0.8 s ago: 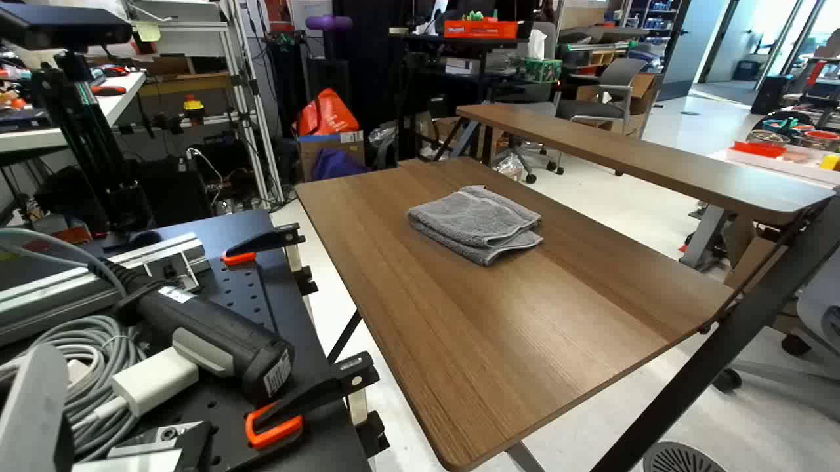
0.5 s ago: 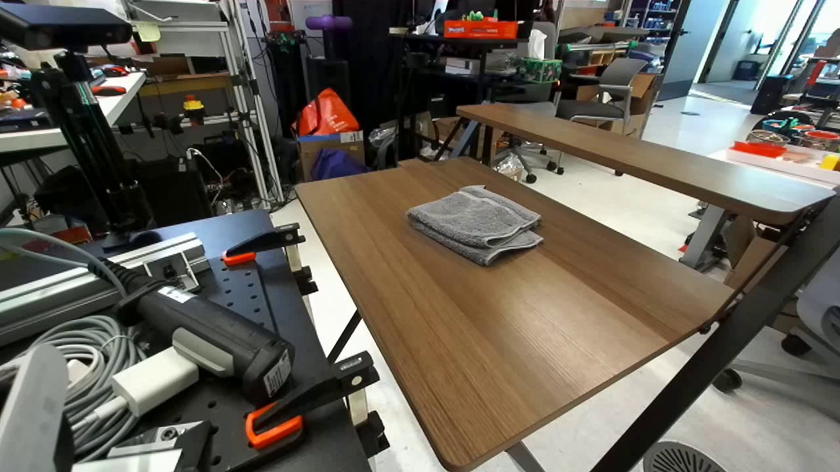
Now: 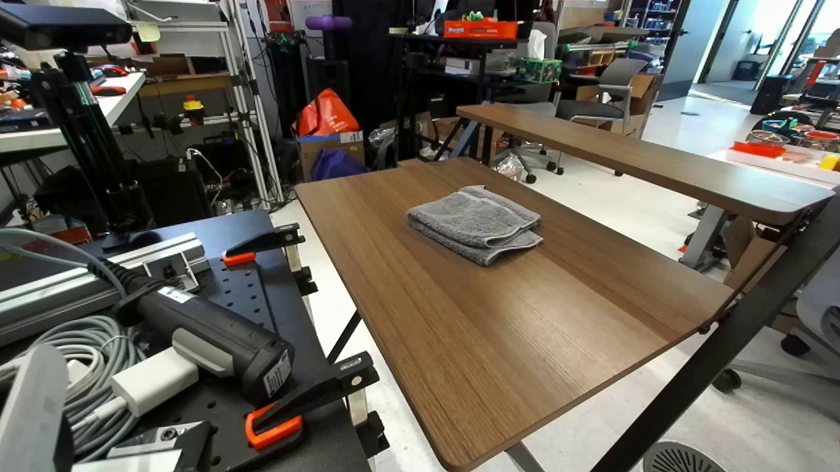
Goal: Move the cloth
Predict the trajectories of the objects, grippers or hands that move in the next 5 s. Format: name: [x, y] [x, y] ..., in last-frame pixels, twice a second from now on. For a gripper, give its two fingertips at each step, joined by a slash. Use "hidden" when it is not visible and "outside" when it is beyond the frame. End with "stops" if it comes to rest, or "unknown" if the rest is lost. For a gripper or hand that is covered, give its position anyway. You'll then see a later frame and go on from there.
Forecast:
grey folded cloth: [474, 223] [474, 223] [474, 223] [474, 223] [474, 223] [474, 223] [474, 223] [474, 223] [449, 207] [424, 192] [405, 186]
black robot gripper: outside [411, 35]/[480, 41] [428, 116]/[496, 136] [443, 146]/[512, 168] [434, 170]/[499, 191] [429, 200]/[489, 215] [442, 211]/[499, 224] [456, 221]/[510, 232] [434, 207]/[478, 212] [412, 193]/[451, 194] [394, 186]/[435, 182]

